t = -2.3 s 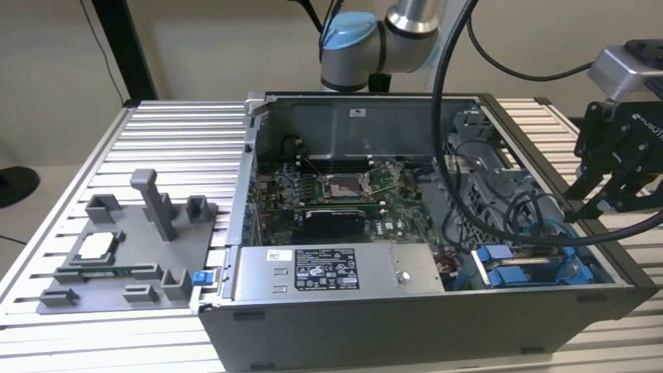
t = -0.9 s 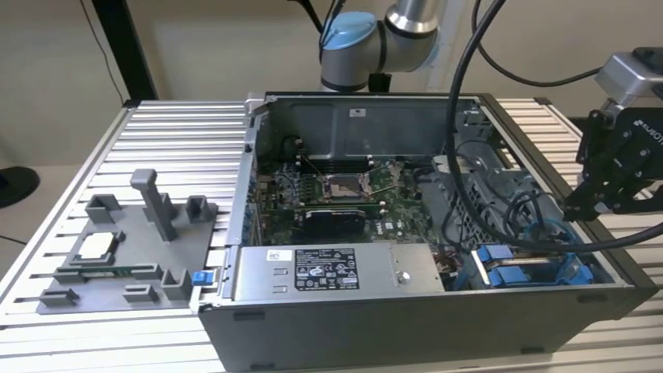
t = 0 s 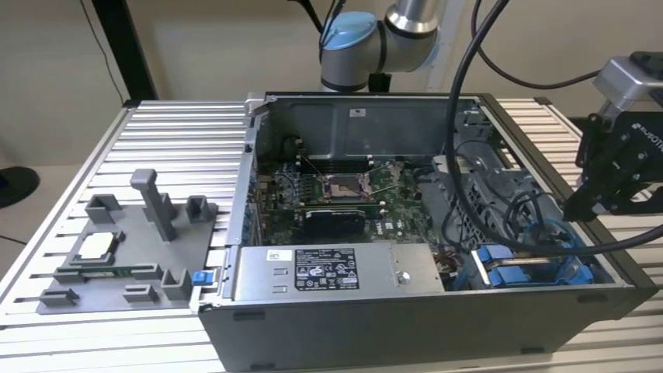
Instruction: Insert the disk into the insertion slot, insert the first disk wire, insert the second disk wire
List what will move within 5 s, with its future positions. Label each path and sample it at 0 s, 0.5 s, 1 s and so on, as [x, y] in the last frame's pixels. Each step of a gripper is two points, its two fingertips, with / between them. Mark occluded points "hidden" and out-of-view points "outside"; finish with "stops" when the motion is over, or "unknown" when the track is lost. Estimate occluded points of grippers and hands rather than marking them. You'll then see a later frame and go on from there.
gripper: [564, 177]/[604, 237] [564, 177]/[604, 238] [574, 212]/[574, 212] [574, 212]/[574, 212] [574, 212]/[574, 212] [571, 211]/[571, 211] [564, 206]/[564, 206] [552, 204]/[552, 204] [537, 205]/[537, 205] [528, 207]/[528, 207] [528, 208]/[528, 208]

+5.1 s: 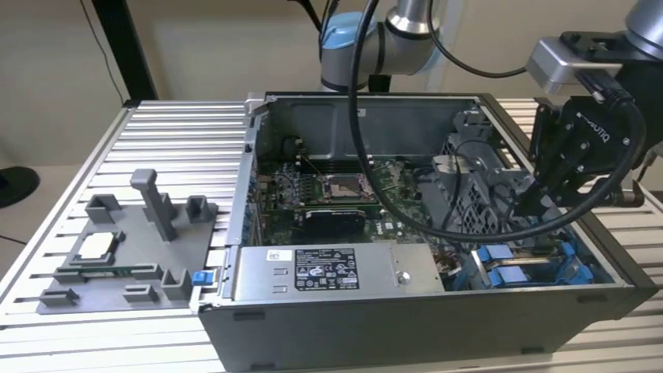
gripper: [528, 208]/[528, 208] [529, 210]/[529, 210] [530, 214]/[530, 214] [532, 218]/[532, 218] [533, 222]/[533, 222] [533, 225]/[533, 225] [532, 229]/[532, 229] [535, 232]/[535, 232] [539, 235]/[539, 235] stops

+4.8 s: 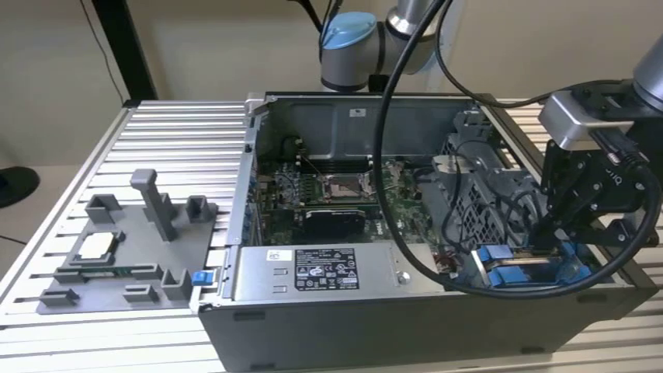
gripper: [542, 237]/[542, 237] [542, 237]/[542, 237] [542, 238]/[542, 238] [543, 239]/[543, 239] [538, 238]/[538, 238] [538, 238]/[538, 238] [538, 239]/[538, 239] [537, 240]/[537, 240] [535, 242]/[535, 242] [534, 243]/[534, 243] [523, 208]/[558, 272]

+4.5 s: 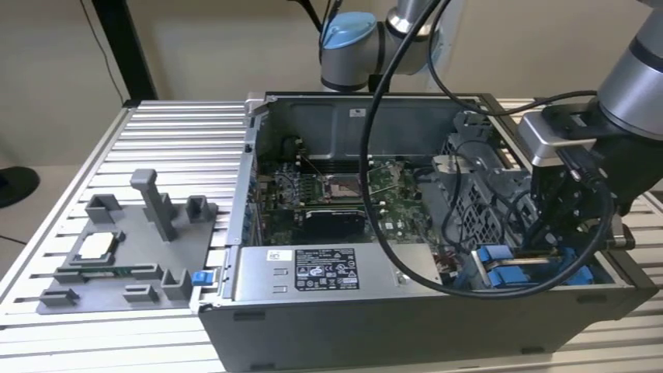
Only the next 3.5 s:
gripper: [534, 243]/[534, 243] [523, 208]/[558, 272] [523, 208]/[558, 271] [527, 201]/[564, 265] [534, 189]/[574, 254] [543, 176]/[585, 241] [548, 169]/[592, 234] [548, 169]/[592, 234]

